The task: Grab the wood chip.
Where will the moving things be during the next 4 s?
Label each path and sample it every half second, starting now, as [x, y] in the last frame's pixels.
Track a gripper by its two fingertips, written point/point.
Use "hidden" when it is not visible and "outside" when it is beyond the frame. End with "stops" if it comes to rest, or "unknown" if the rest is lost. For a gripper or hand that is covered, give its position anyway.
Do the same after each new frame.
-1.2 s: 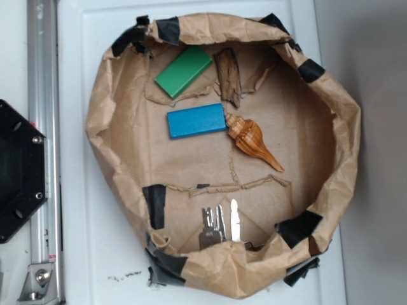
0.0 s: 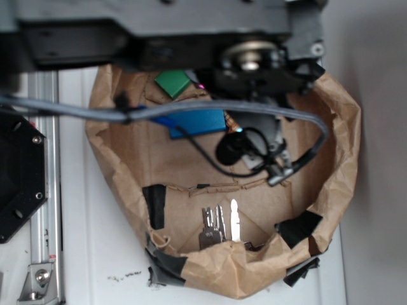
black robot gripper: [194, 79]/[235, 124] [210, 94]/[261, 121] [213, 105]/[258, 122] [208, 95]/[251, 113] [200, 88]/[243, 107] [202, 87]/[244, 106] [218, 90]/[242, 103] [224, 91]/[244, 100] [228, 91]/[245, 98]

